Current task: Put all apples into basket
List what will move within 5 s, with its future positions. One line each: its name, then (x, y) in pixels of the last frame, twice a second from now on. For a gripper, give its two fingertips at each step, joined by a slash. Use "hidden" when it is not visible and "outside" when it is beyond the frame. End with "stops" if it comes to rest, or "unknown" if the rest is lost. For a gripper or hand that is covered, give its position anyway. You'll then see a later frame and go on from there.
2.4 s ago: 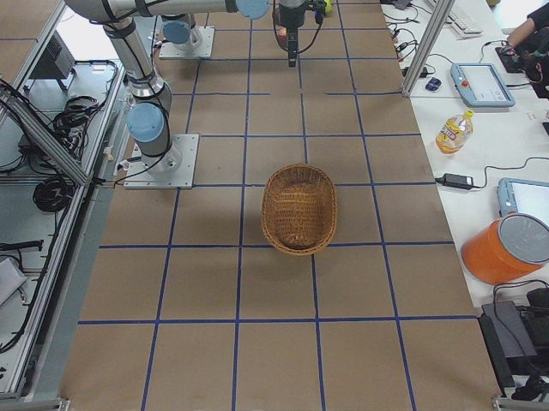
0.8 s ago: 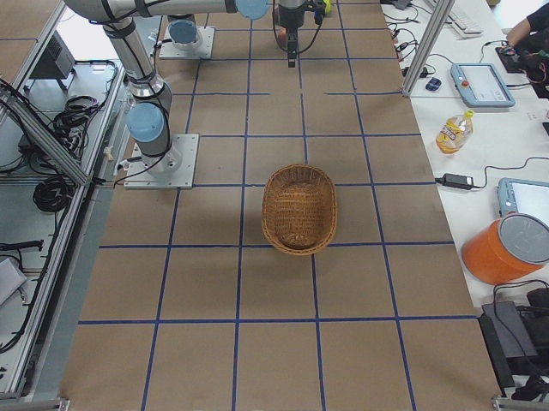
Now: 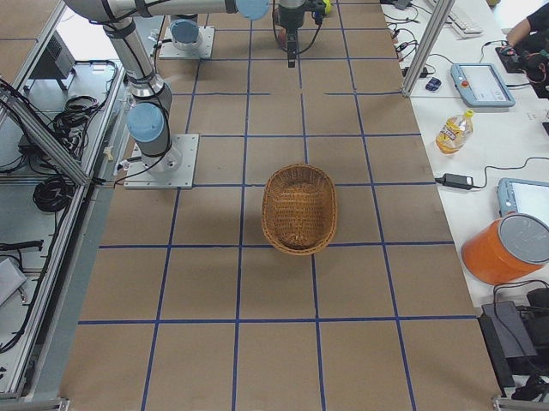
red-yellow apple: (285, 38) (286, 38) (288, 44) (292, 64) (297, 84) (299, 89) (300, 90) (300, 92) (300, 92) (300, 92) (305, 101)
robot's left gripper: (287, 26)/(289, 35) (285, 33)/(287, 42) (290, 33)/(292, 41) (296, 59)/(301, 65) (295, 81)/(302, 87) (308, 66)/(315, 75) (312, 18)/(316, 29) outside/(297, 8) (286, 1)/(284, 8) (282, 14)/(279, 20) (288, 12)/(285, 18)
robot's right gripper: (291, 51)/(292, 67) (292, 51)/(292, 67) (291, 51)/(292, 67) (291, 51)/(291, 67) (291, 51)/(291, 67) (291, 52)/(292, 68) (299, 62)/(299, 77) (311, 72)/(309, 86) (304, 77)/(303, 91) (301, 83)/(300, 97) (304, 86)/(303, 98)

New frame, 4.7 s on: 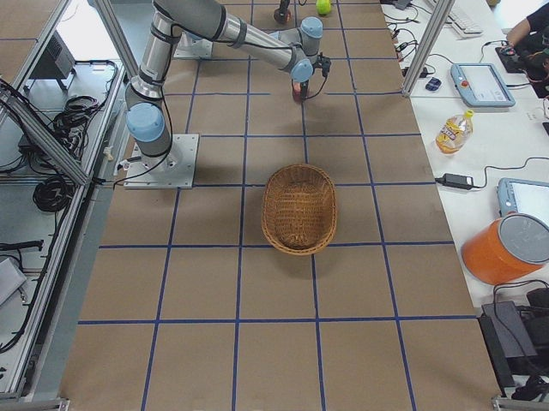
red-yellow apple: (300, 92) (308, 109) (316, 126) (314, 159) (308, 196) (302, 225) stops
dark red apple: (282, 15) hidden hidden hidden hidden (313, 93) (314, 96) (311, 96) stops
robot's left gripper: (285, 14)/(282, 20) (294, 14)/(292, 20) (306, 43)/(309, 50) (306, 70)/(310, 77) (310, 77)/(314, 85) (319, 52)/(323, 59) (318, 14)/(319, 22) outside outside/(321, 3) (325, 2)/(322, 10) (327, 3)/(325, 9)
robot's right gripper: (302, 85)/(302, 99) (307, 85)/(306, 97) (320, 109)/(323, 122) (312, 159)/(317, 175) (311, 192)/(317, 209) (304, 217)/(310, 236) (303, 203)/(312, 226) (309, 145)/(318, 164) (315, 90)/(316, 107) (312, 80)/(310, 95) (308, 81)/(307, 97)

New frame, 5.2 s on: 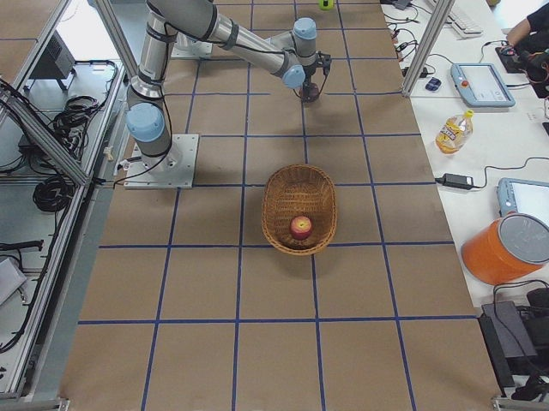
dark red apple: (310, 92) (311, 92) (310, 101) (306, 131) (301, 161) (300, 180) (300, 189) (300, 198) (300, 203) stops
green apple: (326, 3) (323, 10) (320, 22) (316, 46) (312, 70) hidden hidden hidden hidden (311, 81) (311, 81)
robot's left gripper: (327, 1)/(325, 7) (324, 3)/(325, 7) (319, 26)/(324, 29) (319, 57)/(324, 63) (313, 74)/(315, 83) (308, 74)/(311, 84) (315, 40)/(320, 48) outside outside outside outside
robot's right gripper: (308, 83)/(307, 98) (310, 85)/(309, 100) (313, 86)/(313, 100) (312, 107)/(312, 121) (302, 147)/(305, 163) (300, 182)/(304, 201) (303, 186)/(309, 207) (307, 145)/(314, 165) (312, 94)/(312, 112) (307, 70)/(308, 85) (306, 69)/(307, 84)

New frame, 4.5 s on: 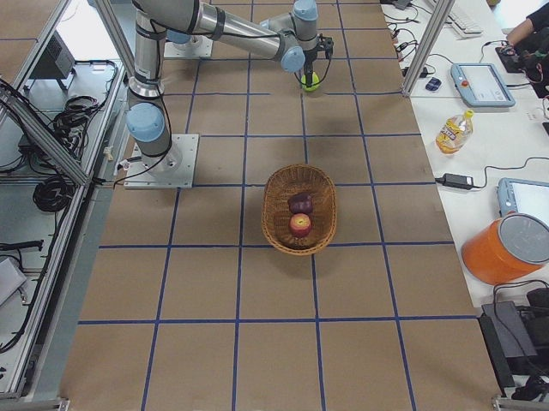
green apple: (311, 81) (311, 81) (311, 81) (312, 80) (313, 94) (311, 135) (308, 172) (308, 180) stops
robot's right gripper: (308, 70)/(309, 86) (305, 68)/(306, 84) (309, 74)/(310, 89) (310, 75)/(311, 89) (315, 86)/(317, 99) (310, 127)/(315, 142) (304, 166)/(311, 183) (301, 171)/(309, 191) (296, 144)/(304, 165) (285, 92)/(286, 116) (286, 55)/(285, 74)

